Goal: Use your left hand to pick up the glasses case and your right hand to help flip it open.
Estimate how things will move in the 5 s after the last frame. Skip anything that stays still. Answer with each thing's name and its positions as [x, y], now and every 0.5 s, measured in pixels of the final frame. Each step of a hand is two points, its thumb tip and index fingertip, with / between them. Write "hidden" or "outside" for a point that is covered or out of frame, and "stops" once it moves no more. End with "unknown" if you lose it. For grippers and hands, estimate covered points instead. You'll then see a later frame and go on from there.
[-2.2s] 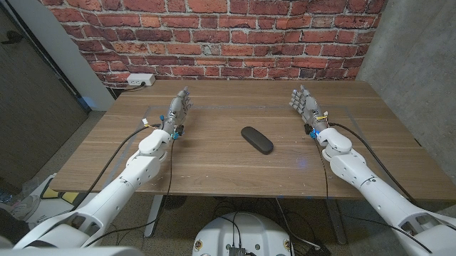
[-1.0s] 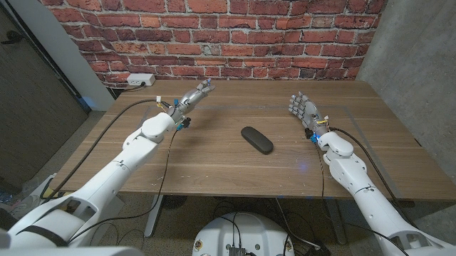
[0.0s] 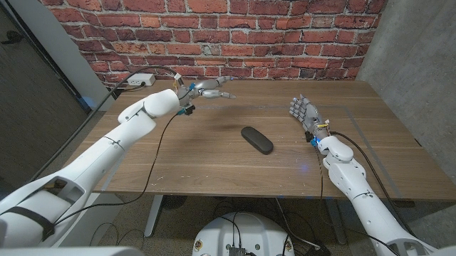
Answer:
left robot hand: [234, 97]/[236, 78] [239, 106]/[247, 85] [243, 116]/[257, 91] [243, 124]/[263, 99] [243, 131]/[266, 107] [243, 136]/[269, 117] [243, 139]/[268, 123] [244, 141]/[268, 129] [244, 143]/[267, 133] stops
right robot hand: [301, 95]/[294, 99] [303, 97]/[296, 101] [305, 99]/[297, 103] [306, 100]/[298, 103] [308, 100]/[299, 102] [311, 97]/[303, 100] [313, 99]/[304, 101] stops

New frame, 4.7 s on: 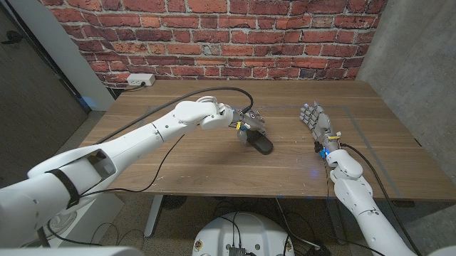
dark glasses case: [257, 140] [257, 141] [258, 141] [258, 138] [259, 133] [260, 125] [261, 115] [261, 106] [263, 103] [266, 102] [269, 101]
left robot hand: [245, 144]/[266, 135] [247, 144]/[265, 135] [248, 144]/[265, 135] [249, 142]/[265, 132] [251, 138]/[266, 126] [255, 132]/[265, 118] [259, 123]/[263, 107] [261, 113]/[261, 100] [264, 107]/[262, 98] [267, 105]/[264, 99] [271, 102]/[266, 100]
right robot hand: [315, 102]/[306, 105] [315, 101]/[306, 105] [315, 102]/[306, 105] [315, 101]/[306, 104] [316, 100]/[306, 104] [315, 99]/[305, 103] [314, 98]/[304, 102] [312, 97]/[302, 101] [309, 95]/[300, 99] [306, 94]/[298, 97] [304, 92]/[296, 95]

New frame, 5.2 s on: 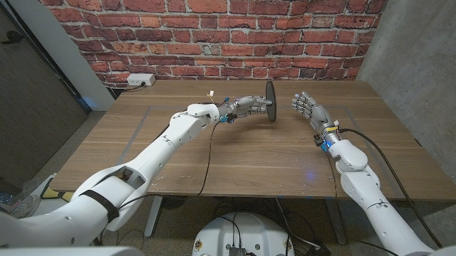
dark glasses case: [271, 102] [274, 104] [277, 105] [279, 106] [281, 107] [282, 109] [281, 108] [281, 106] [283, 103] [285, 100] [288, 96]
left robot hand: [272, 102]/[268, 100] [275, 104]/[271, 103] [278, 105]/[273, 104] [279, 106]/[275, 105] [281, 107]/[277, 106] [282, 108]/[278, 107] [282, 106]/[277, 106] [281, 104]/[277, 104] [280, 101]/[278, 101] [280, 97]/[278, 98] [280, 93]/[279, 95]
right robot hand: [303, 92]/[296, 95] [295, 93]/[292, 95] [289, 96]/[289, 99] [284, 100]/[287, 101] [281, 102]/[286, 102] [279, 102]/[286, 104] [280, 100]/[285, 103] [282, 97]/[286, 101] [286, 93]/[287, 98] [292, 89]/[290, 94] [298, 84]/[294, 89]

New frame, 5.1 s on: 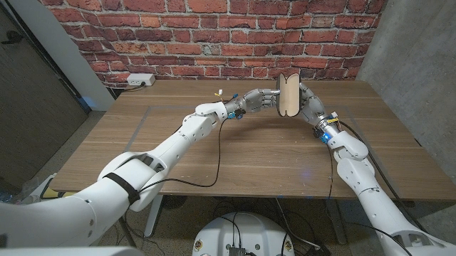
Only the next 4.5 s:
dark glasses case: [289, 95] [290, 93] [292, 92] [292, 91] [291, 90] [289, 92] [287, 94] [285, 94] [281, 90] [278, 87]
left robot hand: [280, 92]/[279, 95] [280, 91]/[280, 93] [281, 90]/[280, 92] [280, 89]/[280, 91] [279, 88]/[279, 91] [278, 90]/[278, 93] [276, 92]/[276, 95] [274, 92]/[273, 95] [269, 88]/[269, 91] [266, 85]/[266, 89]
right robot hand: [300, 83]/[295, 87] [303, 83]/[296, 86] [306, 84]/[298, 84] [312, 81]/[300, 82] [316, 80]/[301, 82] [315, 82]/[299, 83] [316, 83]/[298, 85] [320, 81]/[298, 83] [322, 78]/[298, 79] [322, 78]/[298, 77]

